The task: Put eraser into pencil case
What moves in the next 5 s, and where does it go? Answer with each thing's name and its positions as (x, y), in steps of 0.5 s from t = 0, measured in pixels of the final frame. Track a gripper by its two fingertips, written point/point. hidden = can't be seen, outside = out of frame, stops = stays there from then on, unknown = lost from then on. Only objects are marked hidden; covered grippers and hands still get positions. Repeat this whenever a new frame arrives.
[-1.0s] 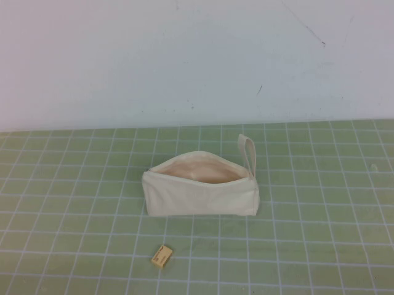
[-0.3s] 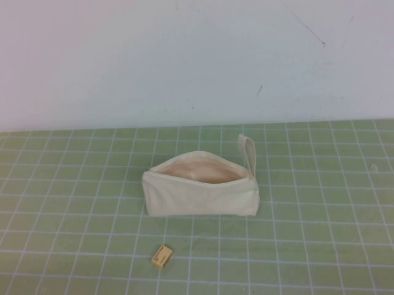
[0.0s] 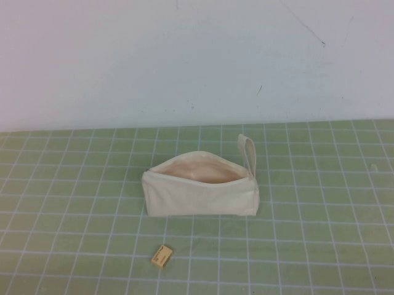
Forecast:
robot's left gripper: outside outside outside outside (40, 193)/(40, 193) (157, 238)/(157, 238) (149, 243)/(169, 255) (154, 259)/(163, 265) (165, 212)/(174, 218) (181, 164)/(194, 173) (179, 96)/(180, 97)

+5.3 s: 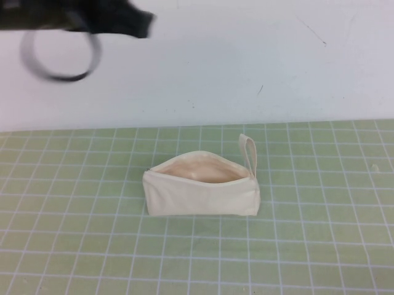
robot's left gripper: (124, 2)/(124, 2) (79, 158)/(79, 158) (84, 203)/(84, 203) (21, 215)/(22, 215) outside outside stops

